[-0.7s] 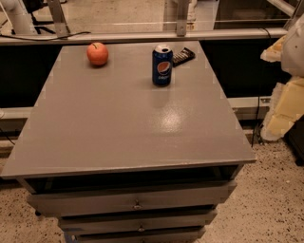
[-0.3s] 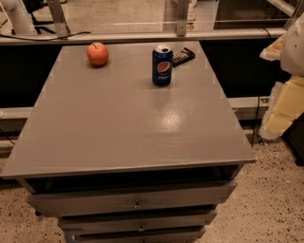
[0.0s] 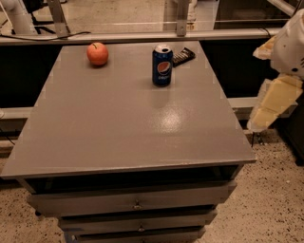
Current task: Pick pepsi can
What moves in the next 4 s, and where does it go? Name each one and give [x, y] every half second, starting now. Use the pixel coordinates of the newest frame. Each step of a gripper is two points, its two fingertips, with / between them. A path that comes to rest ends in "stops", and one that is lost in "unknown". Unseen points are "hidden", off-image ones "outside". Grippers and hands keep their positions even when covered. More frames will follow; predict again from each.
blue Pepsi can: [162, 65] [162, 65] [162, 65] [162, 65] [161, 65] [159, 65] [158, 64] [158, 62] [157, 60]
robot gripper: [254, 129]/[255, 54] [226, 115]/[237, 56] [200, 103]/[220, 58] [176, 93]/[200, 58] [159, 88]/[185, 58] [146, 84]/[172, 57] [145, 77]/[164, 58] [149, 70]/[159, 59] [147, 67]/[158, 56]

